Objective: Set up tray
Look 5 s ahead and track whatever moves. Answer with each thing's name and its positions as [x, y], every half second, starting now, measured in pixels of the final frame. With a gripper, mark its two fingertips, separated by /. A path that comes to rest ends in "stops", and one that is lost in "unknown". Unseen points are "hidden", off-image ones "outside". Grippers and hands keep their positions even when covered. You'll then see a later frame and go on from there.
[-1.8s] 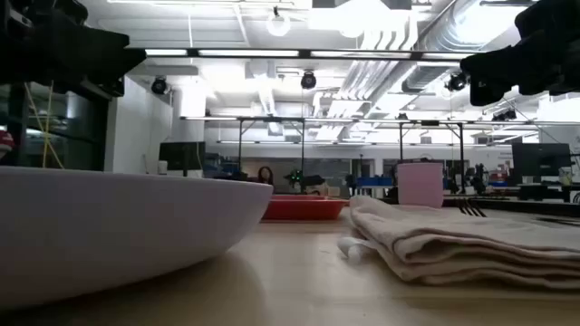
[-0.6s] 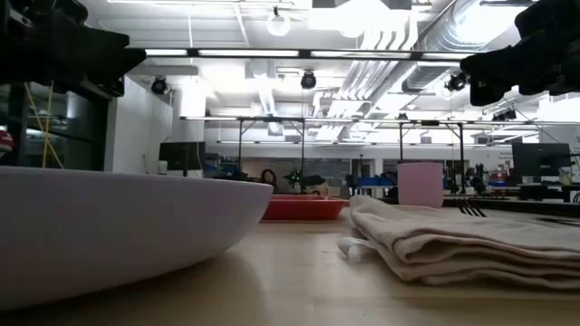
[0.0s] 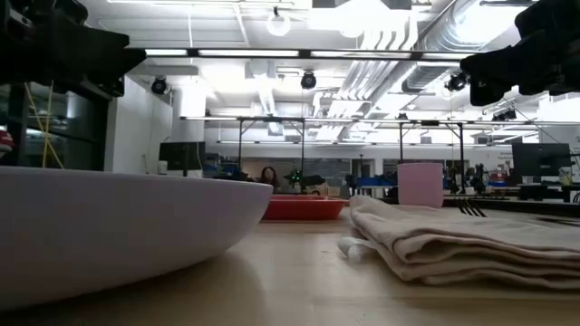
robot's left gripper: [142, 51]/[122, 34] [145, 52]/[128, 36] [152, 63]/[142, 48] [153, 55]/[145, 32] stops
robot's right gripper: [465, 63]/[465, 63] [465, 63]/[465, 63] [447, 78]/[447, 78] [438, 90]/[438, 90] [438, 92]/[438, 92] [441, 74]/[441, 74] [447, 32]/[447, 32] outside [392, 35]/[392, 35] [395, 99]/[397, 97] [399, 130]/[402, 129]

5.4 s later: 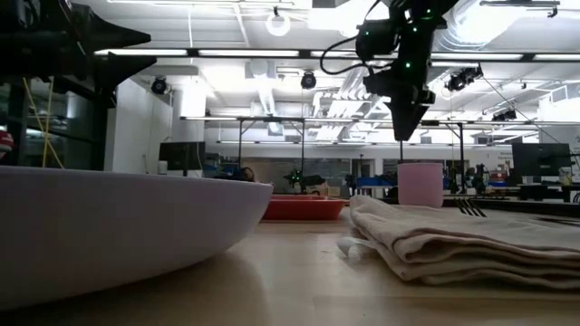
pink mug: [420, 186] [420, 186] [420, 186] [420, 186] [420, 186] [420, 186] [420, 186] [423, 186] [426, 185] [428, 183] [405, 155]
robot's right gripper: [397, 144]/[404, 143] [397, 158]/[405, 156] [401, 160]/[410, 158] [396, 160]/[406, 159] [398, 169]/[407, 167] [409, 177]/[418, 174] [418, 176]/[424, 174] [417, 176]/[421, 175] [418, 176]/[418, 176] [420, 174]/[420, 174] [413, 143]/[413, 143]

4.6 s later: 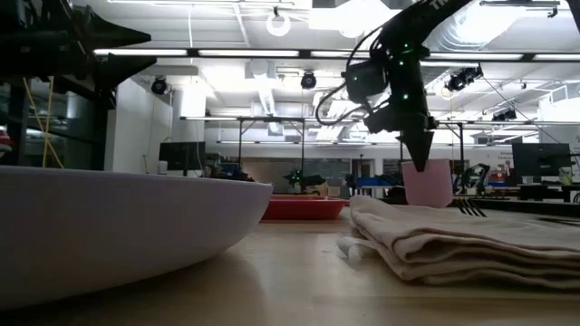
pink mug: [428, 183] [400, 148] [342, 87] [301, 79] [294, 83] [284, 66] [274, 49] [270, 46] [266, 43] stops
robot's left gripper: [154, 57]/[147, 33] [152, 47]/[146, 20] [147, 17]/outside [179, 2]/outside [224, 13]/outside [225, 41]/[231, 25] [223, 62]/[230, 49] [226, 56]/[230, 39] [231, 50]/[235, 33] [234, 59]/[238, 44] [235, 56]/[237, 51]
robot's right gripper: [425, 173]/[425, 173] [398, 127]/[398, 127] [343, 69]/[343, 69] [307, 60]/[307, 60] [297, 62]/[297, 62] [312, 49]/[312, 49] [300, 32]/[300, 32] [297, 32]/[297, 32] [294, 23]/[294, 23] [292, 19]/[292, 19] [288, 22]/[288, 22]

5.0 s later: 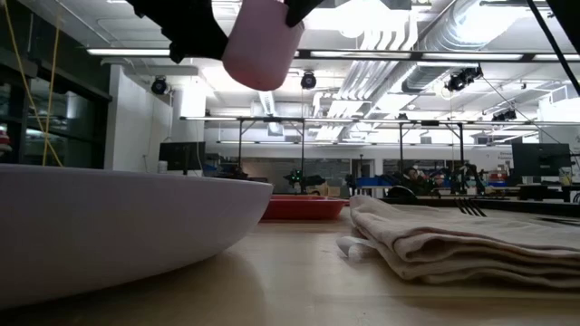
pink mug: [263, 43] [260, 46] [257, 49] [254, 53] [240, 68] [222, 74] [196, 63] [180, 73] [173, 95] [167, 115] [161, 128]
robot's left gripper: [235, 56]/[237, 51] [237, 53]/[238, 52] [237, 54]/[238, 53] [239, 68]/[240, 67] [227, 83]/[228, 82] [202, 78]/[203, 78] [170, 63]/[171, 63] [150, 77]/[151, 77] [147, 99]/[148, 98] [137, 121]/[138, 120] [129, 132]/[130, 132]
robot's right gripper: [288, 22]/[288, 22] [278, 18]/[278, 18] [275, 21]/[275, 21] [283, 28]/[276, 28] [292, 16]/[285, 16] [314, 14]/[309, 16] [318, 26]/[314, 28] [315, 26]/[311, 28] [312, 25]/[309, 27] [311, 24]/[308, 27] [304, 21]/[302, 24]

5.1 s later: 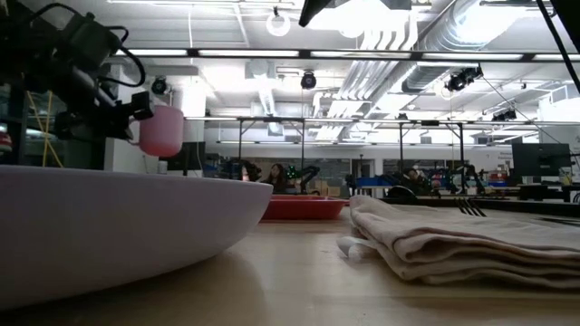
pink mug: [159, 130] [159, 135] [157, 139] [155, 141] [154, 143] [152, 146] [148, 151] [146, 154] [150, 160] [154, 163] [156, 165]
robot's left gripper: [129, 134]/[130, 134] [129, 139]/[131, 139] [126, 141]/[127, 141] [124, 143]/[126, 142] [123, 144]/[124, 143] [123, 143]/[124, 143] [116, 154]/[117, 153] [114, 155]/[116, 155] [119, 160]/[121, 160] [125, 163]/[126, 163] [125, 164]/[126, 164]
robot's right gripper: [304, 21]/[302, 24] [302, 27]/[300, 30] [300, 33]/[299, 35] [299, 63]/[299, 64] [310, 77]/[310, 78] [333, 72]/[333, 72] [340, 87]/[340, 87] [334, 89]/[335, 89] [352, 92]/[352, 92] [369, 93]/[369, 94] [378, 97]/[378, 97]

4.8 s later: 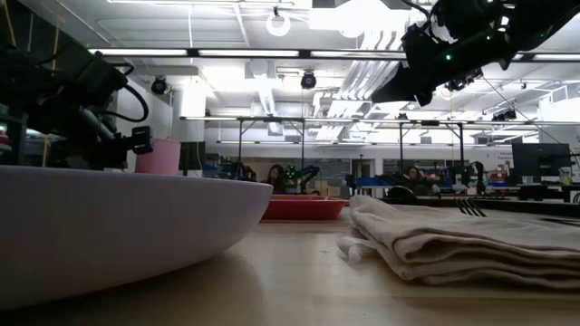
pink mug: [156, 164] [155, 166] [158, 171] [163, 177] [164, 180] stops
robot's left gripper: [125, 164]/[126, 163] [122, 167]/[124, 167] [126, 170]/[127, 170] [135, 178]/[136, 177] [134, 179]/[136, 179] [129, 180]/[132, 180] stops
robot's right gripper: [371, 99]/[371, 99] [388, 89]/[388, 90] [397, 88]/[397, 88] [404, 89]/[404, 90] [408, 89]/[409, 90] [410, 93]/[411, 94] [407, 102]/[408, 102] [409, 106]/[410, 107] stops

